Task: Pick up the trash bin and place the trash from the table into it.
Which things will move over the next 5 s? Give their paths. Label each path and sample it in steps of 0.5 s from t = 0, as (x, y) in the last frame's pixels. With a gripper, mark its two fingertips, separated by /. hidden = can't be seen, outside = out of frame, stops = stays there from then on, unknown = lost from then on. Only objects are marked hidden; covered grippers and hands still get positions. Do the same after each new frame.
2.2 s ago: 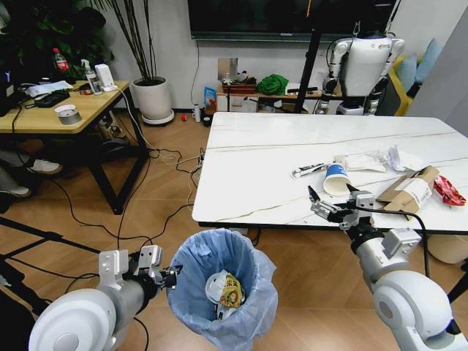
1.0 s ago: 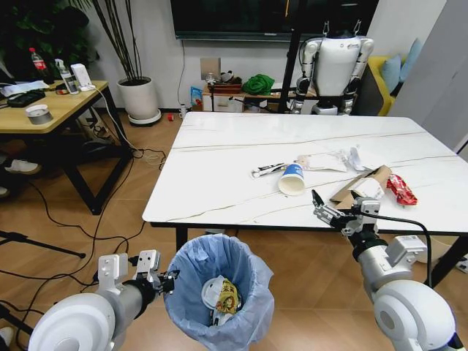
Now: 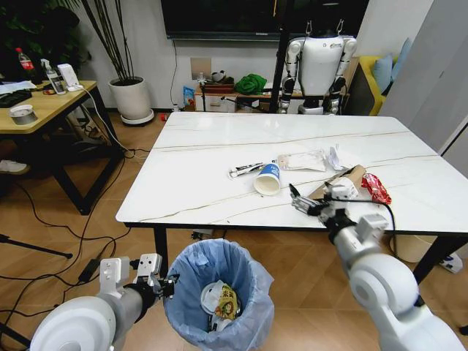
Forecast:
blue and white paper cup: (268, 180) (268, 180) (268, 179) (269, 178) (264, 175) (241, 169) (217, 245) (212, 278) (206, 295) (209, 311) (210, 312)
robot's right gripper: (323, 184)/(293, 186) (296, 181)/(269, 184) (289, 182)/(270, 183) (283, 180)/(277, 180) (282, 174)/(282, 174) (260, 170)/(260, 170) (232, 242)/(232, 242) (239, 255)/(234, 263) (274, 192)/(252, 203) (289, 158)/(262, 158) (267, 157)/(242, 152)

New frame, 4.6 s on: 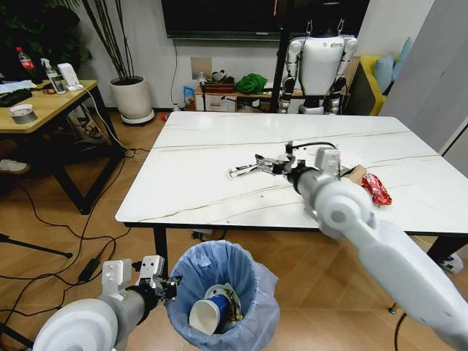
trash bin with blue liner: (222, 297) (223, 295) (221, 293) (219, 292) (219, 290) (219, 290) (219, 288) (220, 286) (221, 285) (218, 287) (217, 290)
blue and white paper cup: (210, 314) (210, 312) (208, 309) (208, 307) (208, 306) (208, 304) (208, 302) (209, 300) (209, 299) (207, 300) (205, 305)
long black and white wrapper: (252, 169) (252, 169) (252, 169) (252, 169) (256, 170) hidden (250, 162) (236, 176) (222, 208) (215, 252) (212, 279)
robot's left gripper: (180, 279)/(180, 279) (180, 277)/(180, 277) (179, 274)/(179, 274) (178, 272)/(178, 272) (178, 271)/(178, 271) (177, 270)/(177, 270) (178, 268)/(178, 268) (177, 266)/(178, 266) (177, 267)/(177, 267) (175, 267)/(176, 267) (173, 271)/(173, 271)
robot's right gripper: (285, 158)/(258, 157) (264, 155)/(240, 150) (264, 160)/(241, 155) (264, 166)/(251, 162) (259, 166)/(257, 166) (258, 165)/(258, 165) (252, 150)/(252, 150) (226, 171)/(225, 171) (224, 199)/(224, 199) (216, 224)/(213, 225) (230, 206)/(212, 217)

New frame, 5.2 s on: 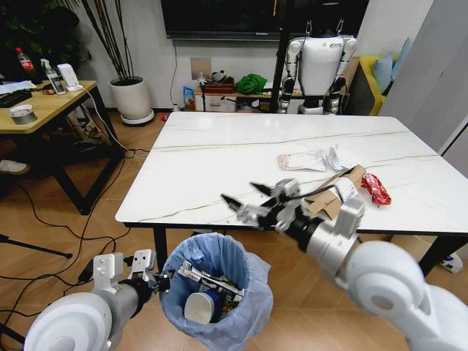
flattened cardboard box: (336, 192) (336, 192) (336, 192) (336, 192) (336, 192) (336, 189) (316, 172) (273, 168) (224, 208) (198, 248) (202, 271)
robot's right gripper: (250, 185)/(227, 196) (309, 160)/(283, 160) (344, 177)/(315, 171) (357, 191)/(328, 182) (357, 195)/(330, 184) (350, 192)/(335, 186) (336, 178)/(333, 177) (274, 163)/(271, 163) (208, 216)/(205, 218) (211, 228)/(205, 233) (227, 214)/(208, 230)

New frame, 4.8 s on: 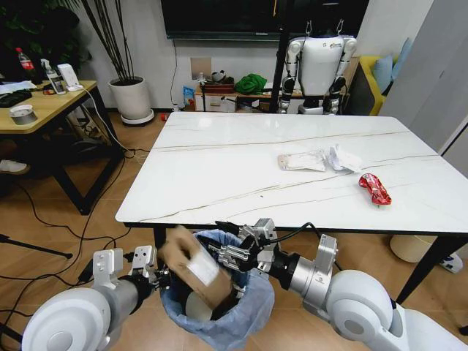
flattened cardboard box: (197, 268) (210, 275) (212, 276) (211, 277) (210, 278) (210, 279) (211, 279) (212, 280) (212, 279) (211, 276) (211, 274)
crushed red can: (375, 189) (375, 189) (375, 189) (351, 189) (326, 189) (321, 189) (322, 189) (322, 189) (322, 188) (299, 176) (246, 199)
crumpled white paper: (344, 159) (344, 159) (344, 159) (323, 159) (303, 159) stops
pale pink plastic packet: (301, 161) (301, 161) (301, 161) (281, 161) (261, 161) stops
robot's right gripper: (219, 225)/(204, 237) (267, 182)/(241, 191) (318, 176)/(288, 179) (318, 179)/(288, 181) (318, 179)/(289, 181) (329, 188)/(300, 184) (336, 194)/(309, 189) (337, 198)/(314, 195) (332, 197)/(320, 195) (315, 183)/(303, 182) (270, 193)/(258, 195)

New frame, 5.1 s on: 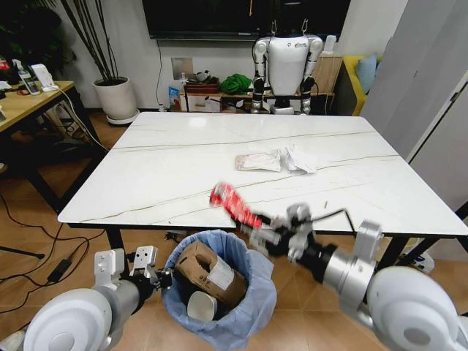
trash bin with blue liner: (219, 289) (218, 288) (218, 288) (221, 294) (224, 297) (224, 296) (225, 294) (226, 291) (225, 290) (224, 288) (223, 287)
blue and white paper cup: (205, 304) (204, 303) (204, 304) (206, 313) (208, 316) (208, 315) (210, 312) (210, 310) (209, 308) (209, 306) (208, 303)
flattened cardboard box: (211, 273) (210, 273) (210, 273) (213, 281) (216, 284) (216, 283) (217, 280) (217, 278) (217, 275) (216, 273) (215, 271)
crushed red can: (235, 205) (230, 249) (208, 310) (208, 319) (210, 321) (211, 320) (212, 317) (212, 314) (212, 312) (211, 309) (211, 307)
crumpled white paper: (301, 159) (301, 159) (301, 159) (301, 159) (301, 159) (301, 159) (299, 159) (297, 159) (278, 170) (255, 184) (232, 197)
robot's left gripper: (175, 270)/(175, 270) (174, 268)/(175, 268) (175, 269)/(175, 269) (177, 278)/(177, 278) (180, 279)/(180, 278) (180, 278)/(180, 278) (181, 274)/(181, 274) (182, 272)/(182, 272) (183, 269)/(183, 269) (182, 267)/(182, 267) (179, 267)/(179, 267)
robot's right gripper: (261, 198)/(249, 200) (244, 252)/(233, 262) (251, 238)/(227, 259) (312, 171)/(285, 169) (314, 156)/(290, 152) (304, 155)/(281, 152) (295, 153)/(280, 151) (289, 154)/(286, 154) (287, 151)/(287, 151) (268, 142)/(268, 142) (229, 198)/(229, 198)

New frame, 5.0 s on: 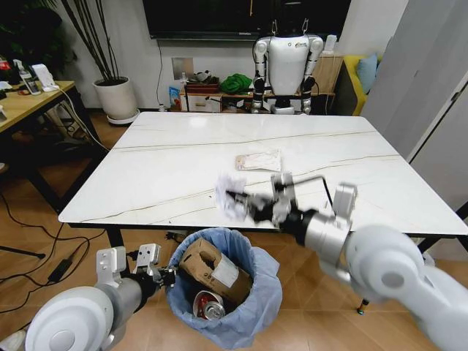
blue and white paper cup: (208, 303) (206, 303) (205, 303) (205, 307) (205, 310) (205, 313) (206, 312) (206, 310) stops
crumpled white paper: (232, 197) (219, 227) (216, 269) (219, 290) (220, 293) (221, 296) (221, 294) (221, 292) stops
pale pink plastic packet: (258, 161) (258, 161) (258, 161) (258, 161) (258, 161) (258, 161) (258, 161) (258, 161) (259, 161) (262, 162) (247, 176)
robot's left gripper: (179, 267)/(179, 267) (176, 267)/(176, 267) (175, 269)/(175, 269) (175, 272)/(175, 272) (177, 277)/(177, 277) (177, 277)/(178, 277) (178, 274)/(178, 274) stops
robot's right gripper: (229, 198)/(229, 198) (218, 224)/(218, 224) (220, 262)/(217, 264) (234, 227)/(217, 238) (294, 169)/(270, 164) (289, 168)/(269, 159) (284, 162)/(265, 151) (278, 162)/(261, 154) (274, 161)/(267, 158) (273, 161)/(272, 161) (276, 146)/(275, 146)

